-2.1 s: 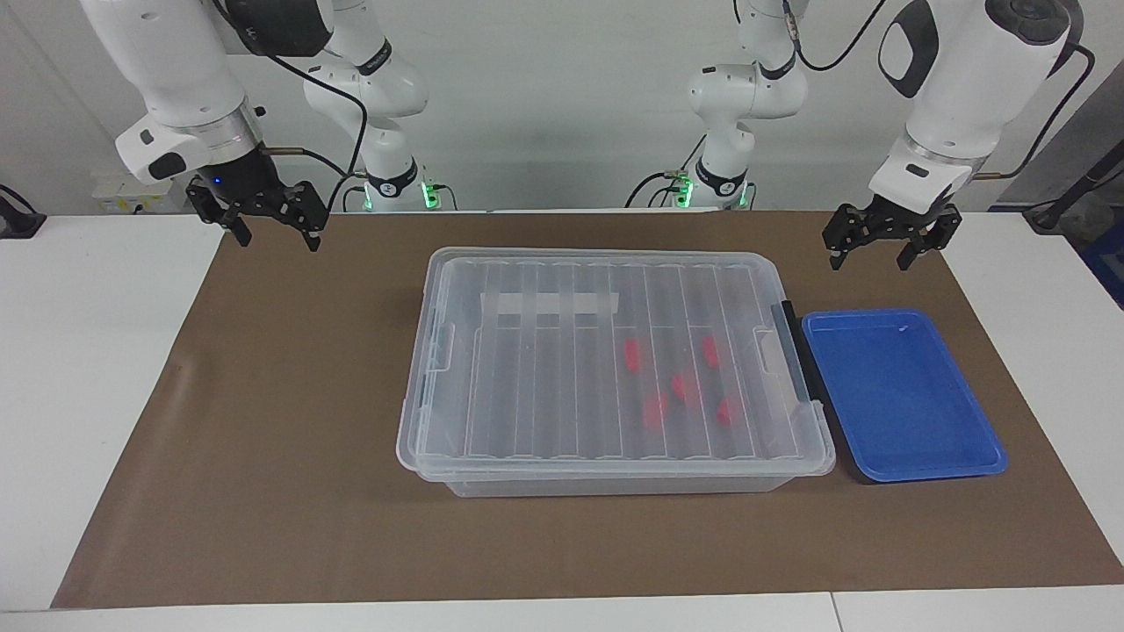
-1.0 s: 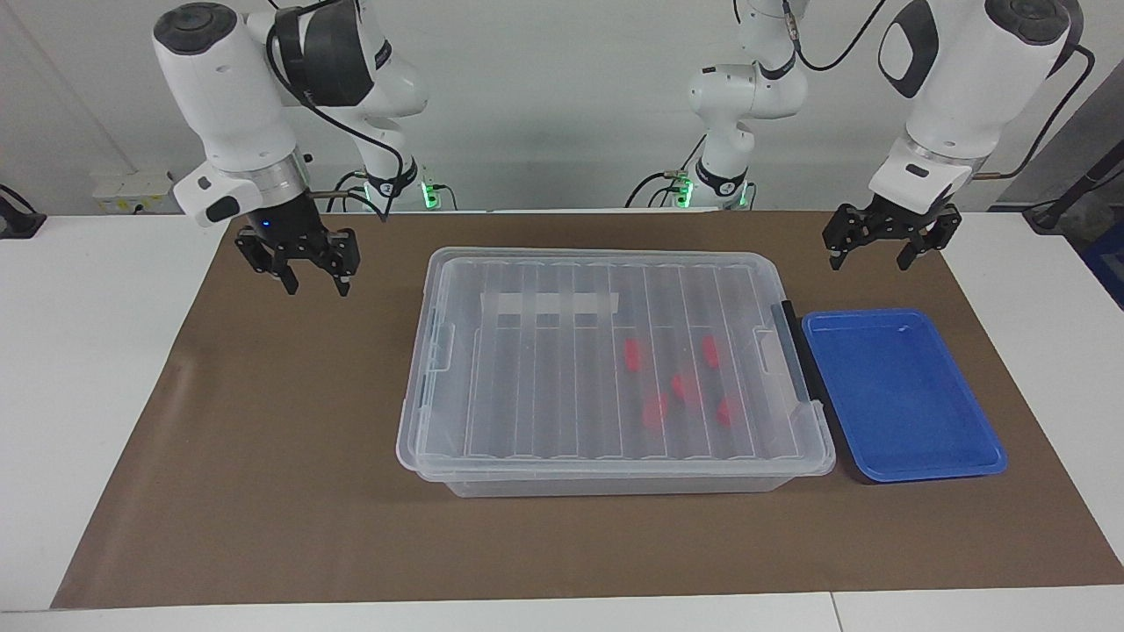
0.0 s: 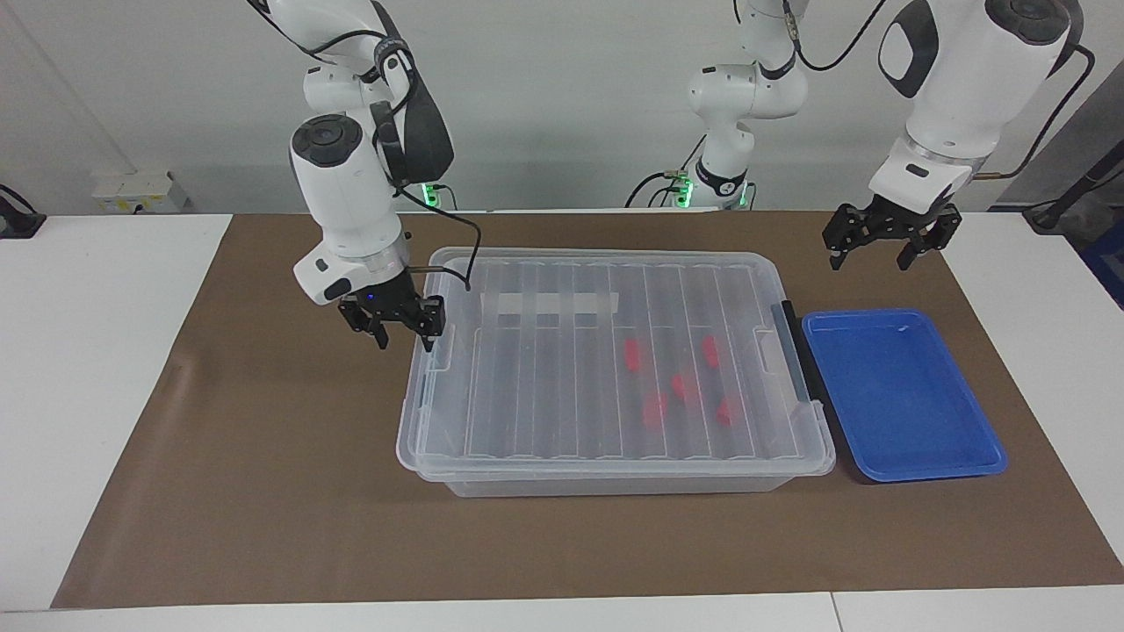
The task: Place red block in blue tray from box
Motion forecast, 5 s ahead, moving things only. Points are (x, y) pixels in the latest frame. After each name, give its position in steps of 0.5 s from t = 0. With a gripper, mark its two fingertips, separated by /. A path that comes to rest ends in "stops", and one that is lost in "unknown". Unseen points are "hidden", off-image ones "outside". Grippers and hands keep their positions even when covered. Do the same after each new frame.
clear plastic box lid: (609, 358) (609, 358) (569, 360) (529, 360) (467, 358) (432, 358) stops
robot's left gripper: (839, 264)/(902, 264) (839, 264)/(902, 264) (839, 264)/(902, 264) (839, 264)/(902, 264) (833, 271)/(891, 261) (751, 321)/(797, 301) (690, 375)/(732, 352) (677, 389)/(715, 366) (674, 390)/(712, 368) (671, 395)/(707, 375) (679, 394)/(696, 384)
robot's right gripper: (384, 345)/(426, 348) (390, 344)/(432, 345) (349, 354)/(393, 348) (287, 359)/(333, 345) (226, 358)/(271, 336) (217, 358)/(262, 333) (210, 347)/(261, 322) (229, 300)/(287, 289) (231, 264)/(296, 269) (225, 248)/(290, 254) (234, 242)/(299, 247)

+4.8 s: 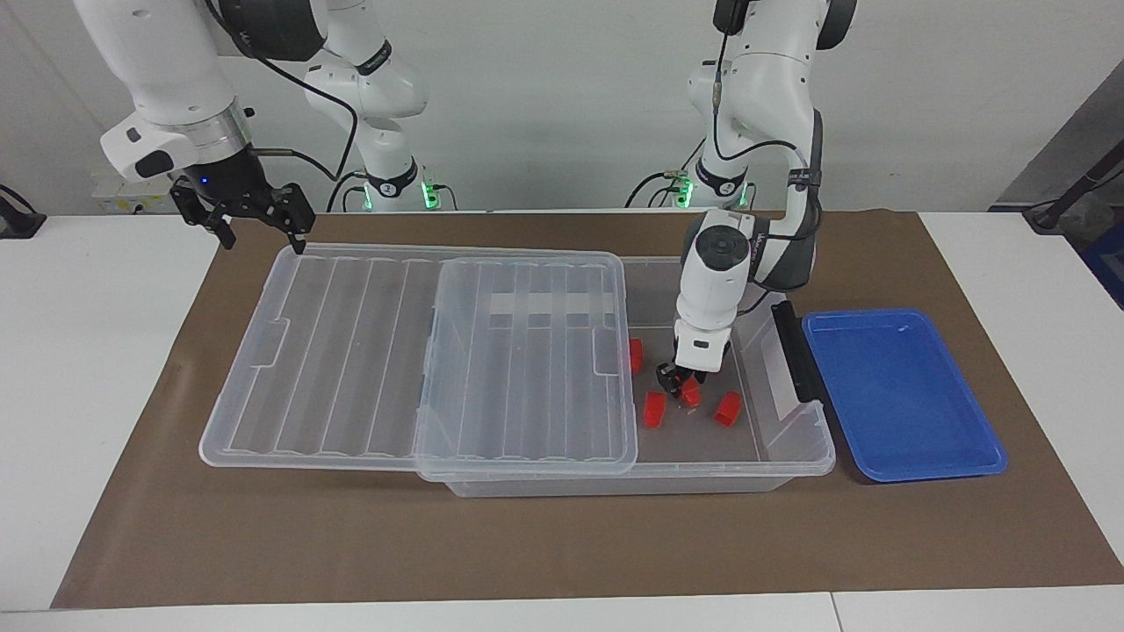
clear plastic box lid: (432, 358) (432, 358) (432, 358) (432, 358) (432, 358) (432, 358) (432, 358) (436, 358) (454, 358) (498, 358) (541, 359)
red block: (688, 391) (704, 381) (721, 370) (808, 340) (889, 315) (919, 333) (909, 351) (893, 357) (879, 361) stops
robot's left gripper: (674, 395)/(701, 380) (682, 393)/(695, 385) (710, 371)/(724, 361) (769, 321)/(786, 312) (880, 307)/(900, 305) (910, 336)/(929, 335) (894, 351)/(913, 351) (872, 359)/(889, 358) (867, 360)/(883, 359) (867, 360)/(883, 359) (854, 357)/(898, 355)
robot's right gripper: (231, 244)/(297, 250) (235, 242)/(299, 246) (242, 242)/(305, 246) (246, 245)/(306, 248) (254, 280)/(262, 281) (225, 325)/(226, 325) (212, 356)/(212, 356) (222, 362)/(223, 362) (256, 365)/(257, 366) (297, 367)/(298, 366) (361, 358)/(361, 358)

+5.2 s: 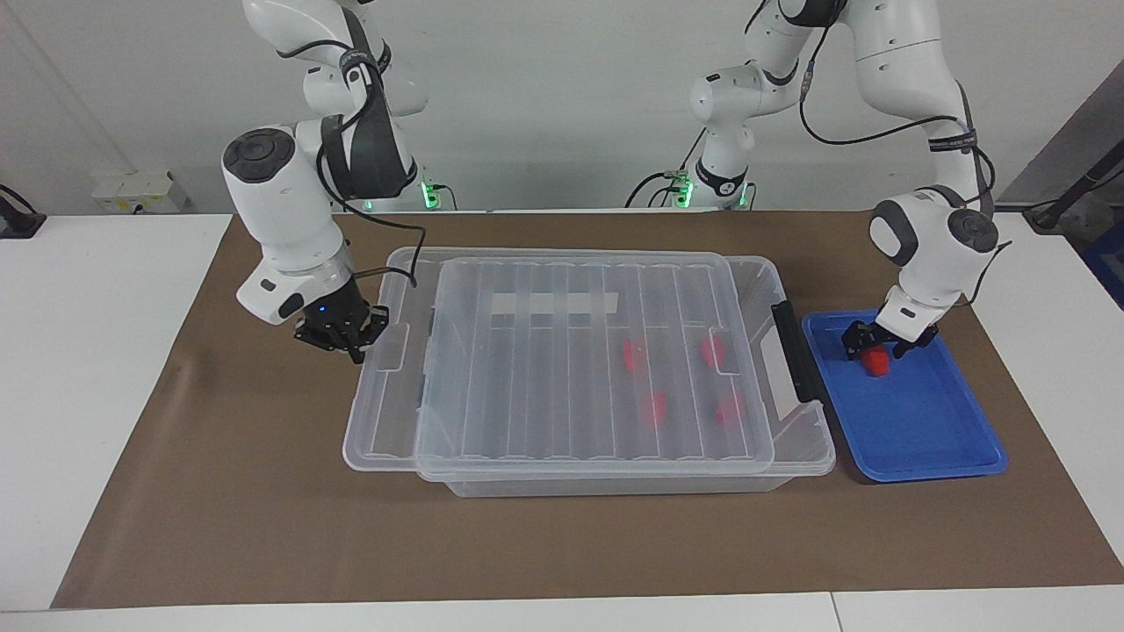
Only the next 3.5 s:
clear plastic box lid: (557, 360) (609, 360) stops
robot's left gripper: (853, 357)/(899, 355) (893, 316)/(945, 314) (870, 248)/(931, 251) (791, 247)/(852, 260) (785, 259)/(846, 274) (782, 265)/(843, 281) (800, 261)/(863, 275) (797, 271)/(860, 286)
robot's right gripper: (378, 355)/(378, 355) (408, 349)/(408, 349) (411, 348)/(412, 348) (346, 323)/(349, 323) (257, 284)/(306, 287) (228, 237)/(291, 243) stops

